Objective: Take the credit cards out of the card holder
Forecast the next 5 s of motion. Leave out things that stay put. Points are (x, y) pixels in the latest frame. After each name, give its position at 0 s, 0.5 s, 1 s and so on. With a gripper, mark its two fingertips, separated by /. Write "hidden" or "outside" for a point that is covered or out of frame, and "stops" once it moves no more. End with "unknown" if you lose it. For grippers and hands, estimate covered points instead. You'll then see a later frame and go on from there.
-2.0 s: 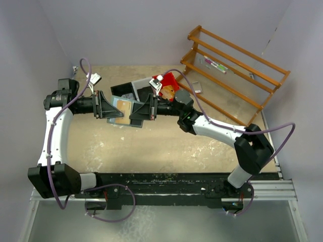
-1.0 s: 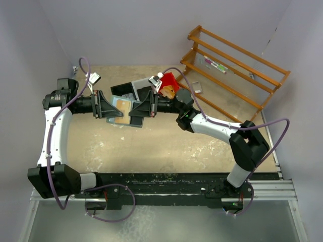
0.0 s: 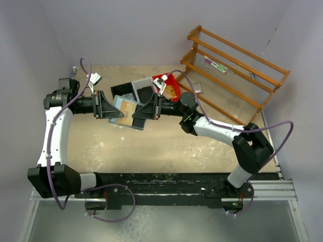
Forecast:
teal card holder: (128, 113) (128, 112) (127, 112) (128, 113) (129, 113) (128, 112) (126, 106) (126, 108) (127, 109) (127, 111) (128, 113)
orange credit card: (126, 113) (126, 112) (126, 112) (129, 113) (132, 114) (144, 113) (164, 84) (169, 86) (169, 90) stops
black credit card: (139, 116) (139, 116) (138, 116) (140, 117) (141, 118) (137, 116) (135, 110) (136, 112) (136, 113) (137, 115) (138, 119)
robot's left gripper: (124, 114)/(124, 114) (123, 114)/(123, 114) (123, 113)/(123, 113) (123, 113)/(123, 113) (124, 113)/(123, 114) (123, 112)/(123, 112) (120, 107)/(121, 107) (121, 109)/(121, 109) (121, 109)/(121, 109) (121, 111)/(122, 111) (122, 113)/(122, 114)
robot's right gripper: (133, 115)/(133, 115) (132, 112)/(132, 112) (131, 111)/(131, 111) (135, 113)/(135, 113) (139, 115)/(139, 115) (150, 112)/(150, 112) (167, 84)/(167, 84) (172, 86)/(172, 86) (171, 89)/(171, 89) (166, 89)/(174, 88) (138, 92)/(143, 79)

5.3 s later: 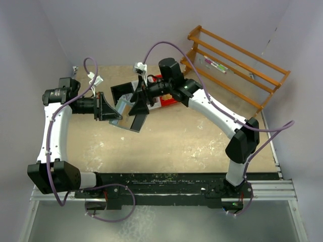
teal card holder: (129, 115) (130, 112) (135, 95) (129, 93) (125, 95) (124, 94) (124, 93) (124, 91) (125, 97) (123, 97) (120, 98)
black credit card: (138, 120) (139, 120) (139, 105) (131, 104) (126, 107) (123, 104) (119, 102) (115, 100) (117, 105) (115, 104) (113, 104)
robot's left gripper: (122, 116)/(122, 116) (121, 115)/(122, 117) (119, 104)/(124, 112) (120, 102)/(124, 108) (122, 105)/(123, 106) (123, 108)/(123, 108) (121, 109)/(124, 110) (122, 104)/(123, 106) (121, 103)/(122, 103) (121, 103)/(122, 103) (117, 103)/(119, 102)
robot's right gripper: (129, 113)/(131, 101) (130, 112)/(130, 112) (141, 89)/(141, 89) (137, 87)/(137, 87) (131, 88)/(131, 88) (127, 98)/(128, 96) (127, 97)/(127, 96) (124, 93)/(124, 92) (127, 96)/(127, 96) (127, 99)/(128, 99) (132, 92)/(136, 89)

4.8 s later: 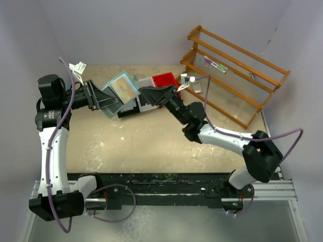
teal card holder: (120, 94) (121, 103) (123, 104) (122, 101) (123, 97) (124, 94) (125, 95) (126, 96) (126, 99) stops
black credit card: (112, 101) (114, 106) (114, 108) (113, 105) (113, 101) (116, 97) (117, 98) (118, 99) (117, 101) stops
robot's left gripper: (116, 99)/(118, 99) (119, 106)/(120, 106) (119, 107)/(119, 109) (119, 106)/(119, 108) (118, 103)/(120, 105) (118, 101)/(119, 102) (118, 101)/(119, 101) (119, 103)/(119, 103) (117, 105)/(118, 105) (116, 107)/(117, 108) (117, 107)/(117, 108)
robot's right gripper: (138, 89)/(141, 88) (130, 95)/(136, 88) (135, 99)/(136, 92) (129, 104)/(129, 104) (133, 99)/(133, 99) (134, 97)/(134, 97) (135, 99)/(135, 99) (141, 97)/(143, 97) (142, 87)/(147, 84) (123, 109)/(127, 106) (122, 107)/(124, 105)

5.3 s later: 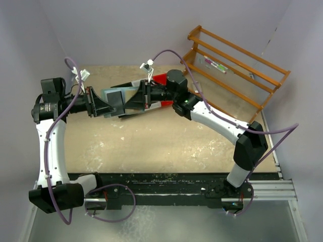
black credit card: (116, 103) (117, 106) (117, 107) (116, 106) (119, 106) (120, 105) (120, 106) (120, 107) stops
robot's right gripper: (123, 106)/(123, 106) (124, 109)/(124, 109) (125, 111)/(125, 110) (124, 110)/(124, 110) (127, 111)/(127, 111) (126, 111)/(127, 111) (125, 111)/(125, 110) (127, 110)/(128, 110) (129, 103)/(129, 102) (127, 104)/(127, 103) (127, 110)/(127, 109)

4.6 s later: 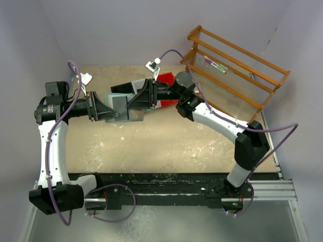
robot's right gripper: (127, 106)/(127, 105) (126, 110)/(126, 109) (123, 110)/(123, 110) (124, 109)/(124, 109) (128, 111)/(128, 111) (132, 114)/(131, 113) (126, 107)/(126, 107) (125, 108)/(125, 107) (126, 108)/(127, 106) (124, 106)/(124, 106) (125, 107)/(125, 107)

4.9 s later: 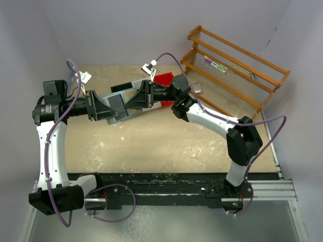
black credit card: (118, 108) (122, 109) (124, 109) (125, 109) (127, 110) (129, 111) (132, 109) (139, 101) (146, 94) stops
robot's left gripper: (118, 111)/(119, 112) (119, 111)/(119, 113) (119, 112)/(119, 113) (119, 112)/(119, 113) (119, 112)/(119, 112) (119, 112)/(119, 113) (119, 111)/(120, 112) (112, 104)/(113, 105) (111, 105)/(112, 106) (115, 108)/(116, 109) (117, 109)/(118, 110)
robot's right gripper: (124, 106)/(124, 106) (126, 109)/(126, 109) (131, 110)/(131, 110) (133, 111)/(133, 111) (131, 110)/(131, 110) (133, 112)/(133, 112) (138, 112)/(138, 112) (154, 109)/(154, 109) (150, 93)/(150, 93) (149, 95)/(149, 95) (146, 93)/(152, 93)

